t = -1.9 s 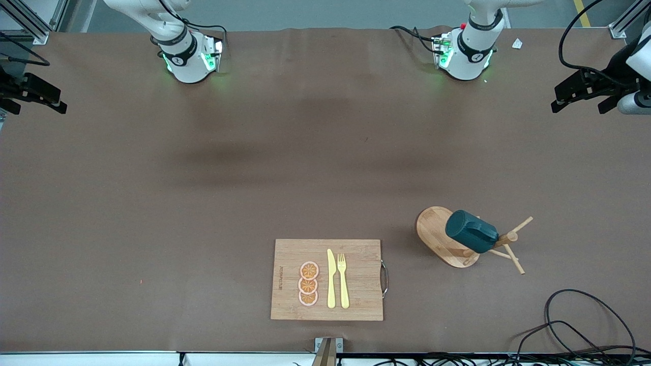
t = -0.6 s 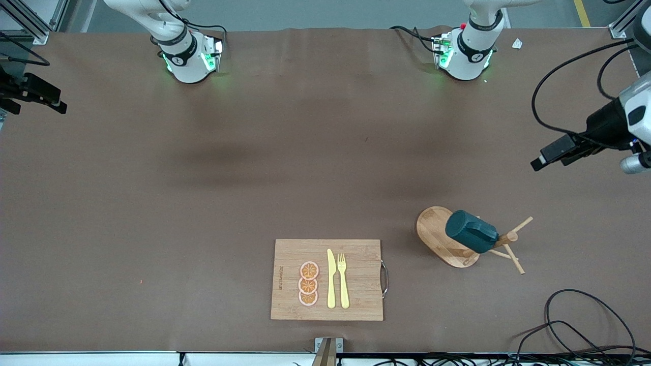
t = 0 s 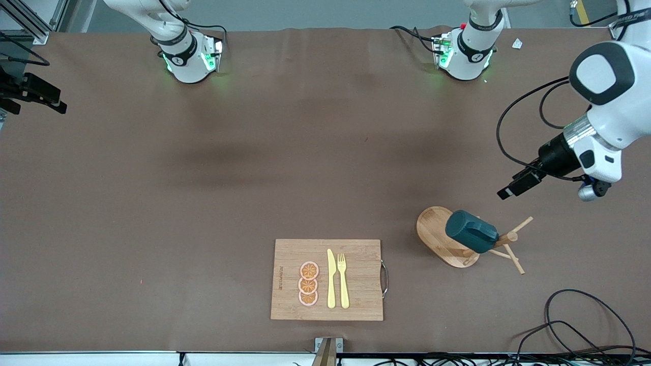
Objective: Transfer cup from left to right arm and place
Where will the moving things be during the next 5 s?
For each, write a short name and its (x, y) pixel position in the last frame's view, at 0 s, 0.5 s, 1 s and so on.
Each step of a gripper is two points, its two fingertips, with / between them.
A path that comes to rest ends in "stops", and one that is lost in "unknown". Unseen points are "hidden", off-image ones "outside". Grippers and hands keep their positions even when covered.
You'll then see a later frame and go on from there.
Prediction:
dark teal cup: (472, 231) (472, 231) (472, 231) (472, 231) (472, 231) (472, 231) (471, 233) (469, 232) (461, 231) (417, 224) (373, 217)
robot's left gripper: (500, 197)/(514, 182) (489, 210)/(489, 191) (486, 218)/(478, 198) (483, 221)/(473, 200) (483, 225)/(470, 205) (484, 232)/(468, 211) (478, 240)/(461, 218) (474, 241)/(459, 221) (466, 241)/(452, 221) (437, 233)/(425, 214) (372, 219)/(371, 204)

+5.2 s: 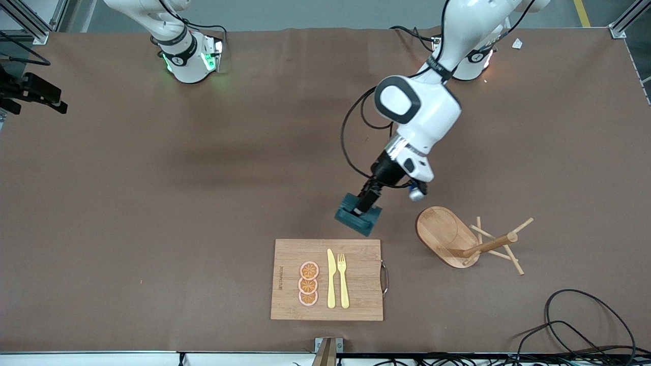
dark teal cup: (358, 215) (320, 218) (306, 209) (307, 210) (304, 203) (299, 192) (297, 184) stops
robot's left gripper: (352, 218)/(356, 206) (307, 215)/(324, 210) (294, 205)/(314, 204) (298, 205)/(321, 206) (292, 199)/(315, 197) (288, 188)/(311, 186) (282, 175)/(308, 172) (276, 155)/(303, 149) (282, 141)/(310, 129) (341, 160)/(371, 144) (427, 169)/(465, 153)
robot's right gripper: (21, 110)/(64, 110) (21, 110)/(64, 110) (21, 109)/(64, 108) (29, 128)/(68, 129) (17, 148)/(56, 147) (16, 153)/(55, 154) (39, 154)/(76, 160) (87, 168)/(120, 176) (137, 170)/(166, 181) (188, 166)/(214, 181) (239, 161)/(261, 179)

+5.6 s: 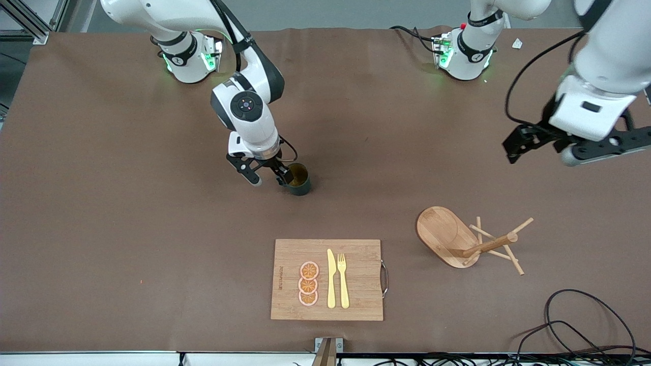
dark teal cup: (296, 180) (296, 180) (296, 180) (290, 182) (262, 190) (229, 196) (180, 197) (144, 188) stops
robot's left gripper: (513, 160)/(555, 150) (538, 149)/(583, 145) (552, 147)/(597, 146) (548, 144)/(594, 143) stops
robot's right gripper: (267, 164)/(286, 181) (274, 163)/(293, 179) (276, 166)/(299, 176) (280, 172)/(290, 174) (270, 178)/(271, 178) (216, 190)/(217, 191) (167, 189)/(168, 190) (132, 182)/(133, 182) (127, 180)/(128, 180) (127, 178)/(130, 179) (119, 172)/(137, 182)

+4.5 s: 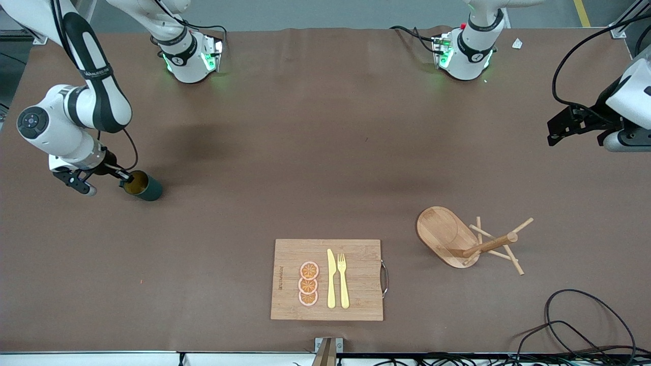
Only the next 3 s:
robot's left gripper: (551, 142)/(596, 142) (550, 140)/(596, 141) (551, 140)/(597, 141) (553, 140)/(598, 141) (552, 135)/(598, 136) (554, 121)/(598, 122) (543, 112)/(588, 114)
robot's right gripper: (127, 178)/(130, 180) (118, 172)/(137, 182) (90, 173)/(119, 178) (46, 167)/(82, 167) (38, 158)/(79, 157) (46, 150)/(85, 150) (29, 120)/(71, 120)

